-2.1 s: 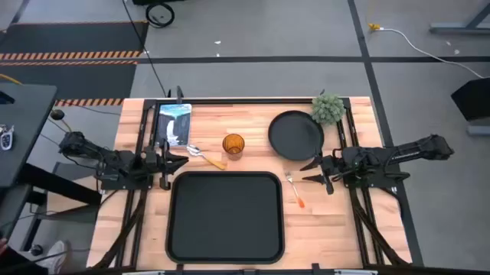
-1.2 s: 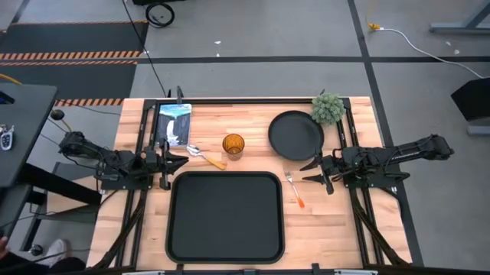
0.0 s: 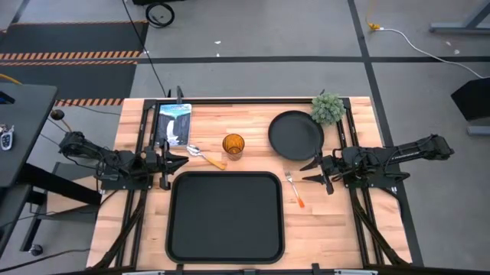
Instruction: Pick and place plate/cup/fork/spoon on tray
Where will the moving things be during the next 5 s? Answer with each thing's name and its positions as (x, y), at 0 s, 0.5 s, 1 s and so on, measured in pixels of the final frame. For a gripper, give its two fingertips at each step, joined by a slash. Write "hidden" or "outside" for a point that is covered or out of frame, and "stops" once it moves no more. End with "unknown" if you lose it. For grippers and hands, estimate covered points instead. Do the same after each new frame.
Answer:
robot's right gripper: (302, 178)/(300, 171) (302, 178)/(300, 171) (302, 155)/(302, 147) (308, 131)/(308, 125) (269, 137)/(271, 130) (252, 141)/(253, 134) (242, 142)/(243, 134) (232, 142)/(233, 133) (233, 140)/(234, 132) stops

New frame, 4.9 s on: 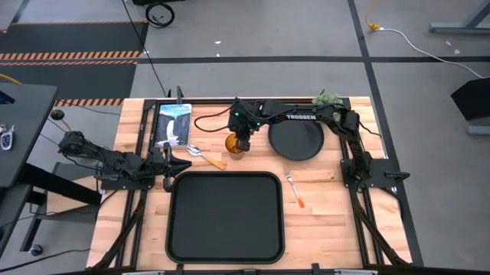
amber plastic cup: (236, 146) (236, 146) (239, 145) (244, 160) (255, 181) (268, 187) stops
robot's right gripper: (235, 139)/(236, 135) (235, 137)/(235, 137) (240, 137)/(240, 137) (238, 147)/(238, 147) (253, 176)/(253, 176) (272, 176)/(272, 176) (266, 177)/(266, 177) (266, 175)/(266, 175) (267, 177)/(268, 174) (266, 177)/(267, 173) (267, 169)/(268, 161)

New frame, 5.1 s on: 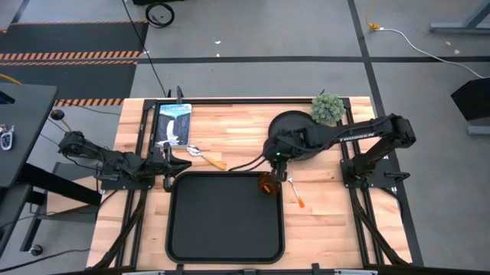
robot's right gripper: (269, 164)/(270, 156) (282, 145)/(285, 138) (291, 145)/(296, 141) (293, 151)/(299, 147) (310, 148)/(316, 147) (312, 141)/(317, 139) (301, 158)/(303, 153) (301, 164)/(303, 156) (303, 164)/(303, 160) (302, 162)/(302, 162) (292, 160)/(292, 160)

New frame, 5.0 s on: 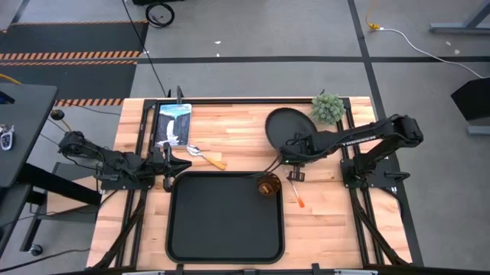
round black plate: (292, 132) (266, 158) (240, 183) (222, 207) (237, 223) (244, 226) stops
robot's right gripper: (292, 160)/(292, 160) (260, 165)/(260, 165) (235, 206)/(235, 206) (242, 240)/(242, 240) (259, 250)/(259, 250) (273, 255)/(271, 250) (283, 253)/(281, 248) (290, 233)/(290, 230) (301, 207)/(303, 203) (295, 188)/(299, 183) (290, 185)/(296, 179)

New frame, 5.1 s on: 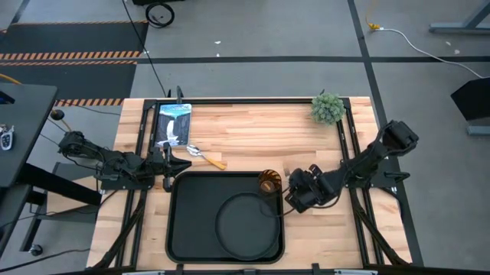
orange-handled fork: (295, 189) (295, 189) (296, 189) (297, 189) (301, 186) (300, 173) (286, 154) (273, 152) (261, 153) (250, 154) (248, 157)
robot's left gripper: (191, 163)/(191, 164) (191, 162)/(191, 164) (191, 162)/(191, 164) (191, 162)/(191, 164) (191, 162)/(191, 164) (190, 157)/(190, 158) (191, 153)/(191, 154) (200, 152)/(202, 156) (213, 154)/(216, 161) (225, 151)/(229, 158) (229, 150)/(232, 157)
robot's right gripper: (290, 186)/(296, 179) (289, 188)/(295, 182) (290, 189)/(294, 184) (294, 187)/(294, 187) (300, 185)/(300, 185) (298, 173)/(298, 173) (284, 152)/(284, 152) (269, 149)/(269, 149) (250, 150)/(250, 150) (246, 151)/(246, 151) (247, 156)/(248, 156)

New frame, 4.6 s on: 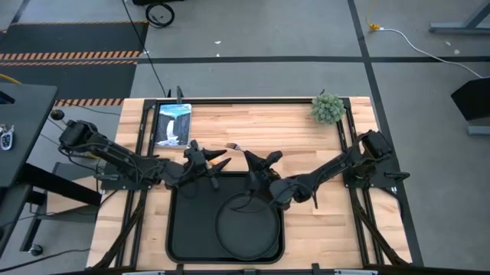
orange-handled fork: (247, 154) (248, 157) (247, 159) (247, 159) (235, 174) (220, 194) (202, 219) (205, 225) (208, 229) stops
robot's left gripper: (226, 151)/(230, 158) (229, 149)/(232, 157) (230, 147)/(233, 154) (230, 148)/(231, 151) (228, 148)/(228, 148) (211, 179)/(211, 179) (198, 202)/(198, 202) (203, 213)/(203, 214) (208, 211)/(208, 211) (205, 207)/(207, 210) (204, 202)/(206, 206)
robot's right gripper: (247, 152)/(247, 152) (247, 156)/(248, 156) (245, 158)/(245, 158) (245, 158)/(245, 157) (245, 164)/(251, 157) (248, 189)/(254, 181) (247, 198)/(253, 189) (246, 203)/(251, 193) stops

